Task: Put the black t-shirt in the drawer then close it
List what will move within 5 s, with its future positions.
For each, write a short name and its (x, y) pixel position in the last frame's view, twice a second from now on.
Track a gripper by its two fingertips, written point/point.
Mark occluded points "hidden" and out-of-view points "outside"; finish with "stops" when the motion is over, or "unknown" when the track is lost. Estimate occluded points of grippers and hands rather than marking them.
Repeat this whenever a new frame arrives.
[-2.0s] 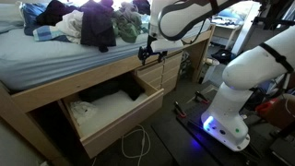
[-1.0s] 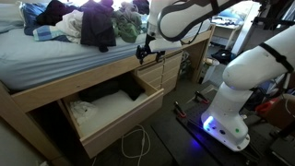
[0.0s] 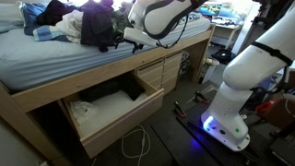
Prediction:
gripper: (132, 51)/(116, 47) (118, 39)/(102, 37) (114, 31)/(97, 29) (111, 24)/(94, 20) (109, 10)/(93, 4) (102, 9)/(85, 2) (105, 18)/(88, 10) (99, 24)/(91, 21) (91, 25)/(91, 25) (80, 8)/(80, 8) (78, 1)/(78, 1)

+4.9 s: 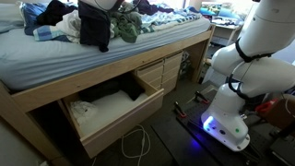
black t-shirt: (95, 25) (94, 26) (94, 29) (94, 33) (94, 34) (93, 35) (92, 38) (91, 48) (102, 82) (109, 99) (109, 89)
white garment: (76, 26) (77, 26) (77, 26) (77, 27) (77, 27) (77, 28) (78, 29) (77, 30) (86, 84) (93, 116) (94, 117)
gripper: (79, 2)/(78, 2) (78, 1)/(78, 1) (81, 8)/(81, 8) (81, 9)/(81, 9) (83, 8)/(83, 8) (84, 9)/(84, 9) (79, 10)/(79, 10) (76, 10)/(75, 10) (82, 15)/(82, 15) (98, 34)/(98, 34) (97, 27)/(97, 26)

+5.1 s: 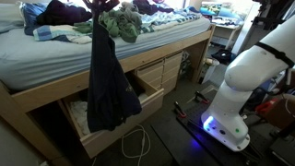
black t-shirt: (109, 85) (102, 65) (103, 79) (104, 92) (106, 104) (108, 117) stops
gripper: (95, 18)/(94, 18) outside (89, 19)/(89, 19) (92, 44)/(92, 44) (99, 58)/(94, 58) (106, 57)/(90, 57) (107, 56)/(86, 56) (115, 75)/(95, 77) (121, 95)/(103, 98) (127, 106)/(110, 110) (127, 108)/(111, 112)

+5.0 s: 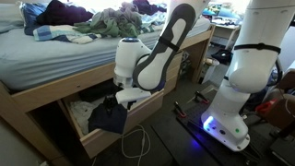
black t-shirt: (108, 117) (108, 117) (108, 117) (107, 117) (107, 117) (106, 116) (104, 113) (103, 109) (106, 114) stops
gripper: (127, 108)/(111, 112) (131, 124)/(115, 131) (128, 128)/(112, 136) (127, 123)/(114, 132) (121, 126)/(113, 131) (113, 125)/(112, 126) (100, 107)/(100, 107) (99, 93)/(98, 94) (111, 107)/(111, 107) (115, 108)/(112, 109) (114, 99)/(101, 103)

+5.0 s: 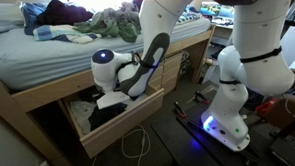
black t-shirt: (106, 115) (106, 115) (106, 115) (106, 115) (106, 115) (106, 115) (106, 115) (105, 114) (105, 114) (103, 112) (100, 107)
white garment: (95, 116) (95, 116) (95, 116) (95, 116) (95, 116) (95, 116) (95, 116) (95, 116) (94, 115) (92, 113) (88, 109)
wooden drawer: (114, 111) (114, 111) (114, 111) (114, 111) (114, 111) (114, 111) (114, 111) (114, 110) (114, 110) (112, 109) (109, 107)
gripper: (114, 99)/(101, 103) (116, 100)/(100, 105) (122, 118)/(108, 126) (125, 123)/(120, 125) (124, 124)/(124, 124) (126, 121)/(126, 121) (125, 120)/(125, 120) (123, 118)/(123, 118) (123, 118)/(123, 118) (122, 118)/(122, 118) (116, 112)/(116, 112)

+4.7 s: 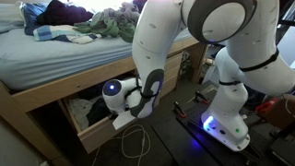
black t-shirt: (102, 111) (99, 106) (96, 101) (95, 99) (95, 99) (94, 99) (94, 98) (93, 97) stops
white garment: (91, 112) (87, 108) (83, 104) (82, 101) (81, 101) (81, 101) (81, 101) (80, 99) stops
wooden drawer: (111, 109) (108, 106) (105, 104) (103, 102) (103, 102) (103, 102) (102, 102) (101, 101) stops
gripper: (120, 116)/(120, 116) (115, 110)/(115, 110) (111, 107)/(111, 107) (108, 108)/(108, 108) (107, 108)/(107, 108) (107, 108)/(107, 108) (107, 107)/(106, 107) (105, 104)/(105, 104) (103, 101)/(103, 101) (103, 101)/(103, 101) (99, 114)/(99, 114)

